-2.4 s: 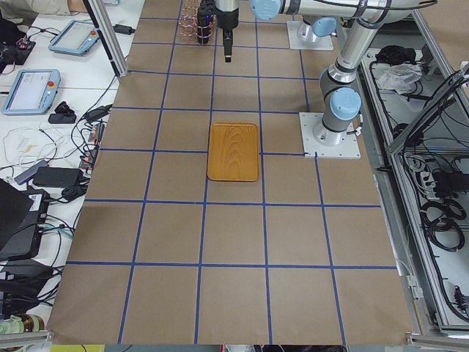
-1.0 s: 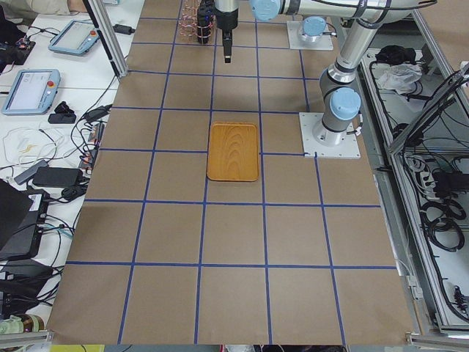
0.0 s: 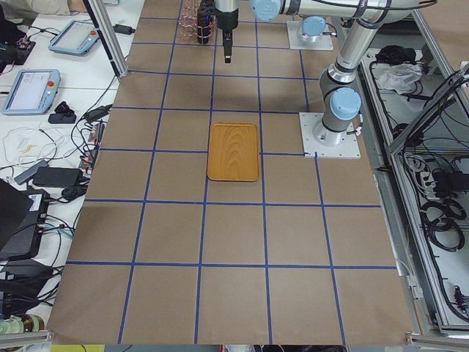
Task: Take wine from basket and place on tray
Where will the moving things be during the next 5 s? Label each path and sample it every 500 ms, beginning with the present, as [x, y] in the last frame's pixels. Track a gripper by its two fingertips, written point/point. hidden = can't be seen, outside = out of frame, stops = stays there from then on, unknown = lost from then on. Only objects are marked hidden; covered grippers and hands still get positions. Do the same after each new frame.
dark wine bottle: [204, 18] [204, 18] [204, 7] hidden hidden hidden [234, 67] [234, 68] [234, 69] stops
robot's right gripper: outside outside outside outside outside [233, 19]/[235, 15] [235, 46]/[237, 42] [237, 54]/[239, 50] [237, 56]/[240, 50] [220, 30]/[226, 20] outside

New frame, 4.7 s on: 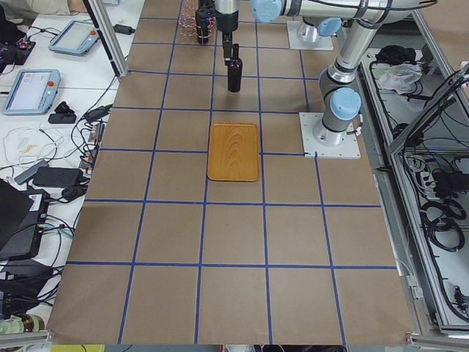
dark wine bottle: [234, 72] [234, 72] [234, 72] [234, 72] [234, 72] [234, 72] [234, 72] [234, 72] [234, 72] [233, 71] [223, 75]
robot's left gripper: [228, 66]/[228, 52] [228, 66]/[227, 52] [226, 62]/[226, 48] [232, 46]/[235, 33] [236, 43]/[240, 29] [235, 52]/[239, 39] [235, 57]/[239, 46] [235, 60]/[238, 50] [236, 60]/[238, 53] [235, 57]/[237, 53] [225, 57]/[227, 53]
robot's right gripper: [217, 9]/outside outside outside stops

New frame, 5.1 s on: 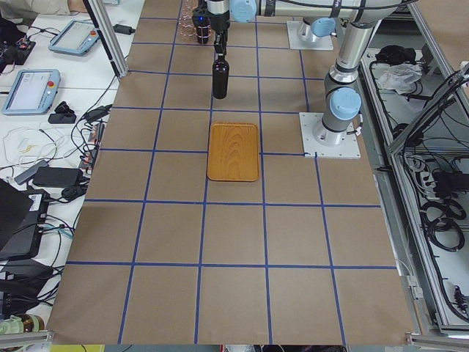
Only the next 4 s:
dark wine bottle: [221, 76] [224, 102] [227, 127] [228, 135] stops
robot's left gripper: [222, 61]/[224, 57] [220, 92]/[221, 87] [228, 119]/[229, 113] [229, 123]/[230, 117] [229, 125]/[231, 111] [223, 110]/[224, 93] [219, 74]/[221, 59] [224, 54]/[227, 40] [231, 51]/[234, 37]

